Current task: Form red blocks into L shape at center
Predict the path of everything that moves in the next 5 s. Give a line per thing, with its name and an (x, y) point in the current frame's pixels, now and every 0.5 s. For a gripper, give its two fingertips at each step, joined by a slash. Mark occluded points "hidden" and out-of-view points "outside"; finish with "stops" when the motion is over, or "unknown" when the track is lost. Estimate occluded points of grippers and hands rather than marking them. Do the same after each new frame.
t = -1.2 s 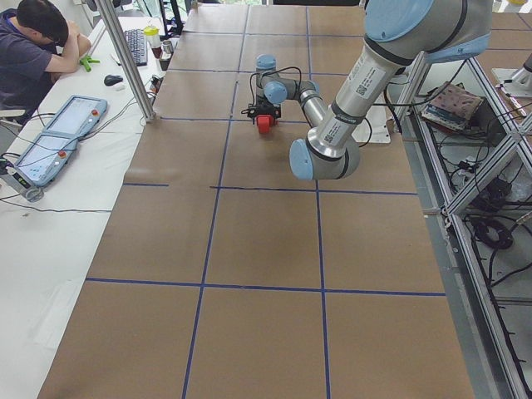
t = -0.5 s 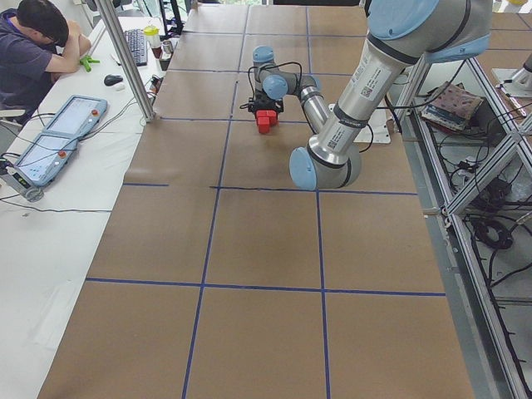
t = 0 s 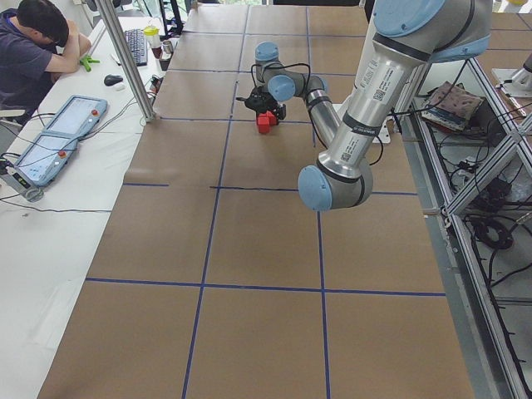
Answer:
robot's left gripper: (277, 125)/(259, 118) (272, 150)/(259, 136) (261, 187)/(257, 167) (254, 247)/(259, 222) (260, 293)/(268, 263) (261, 299)/(269, 269) (255, 294)/(264, 264) (254, 290)/(264, 261) stops

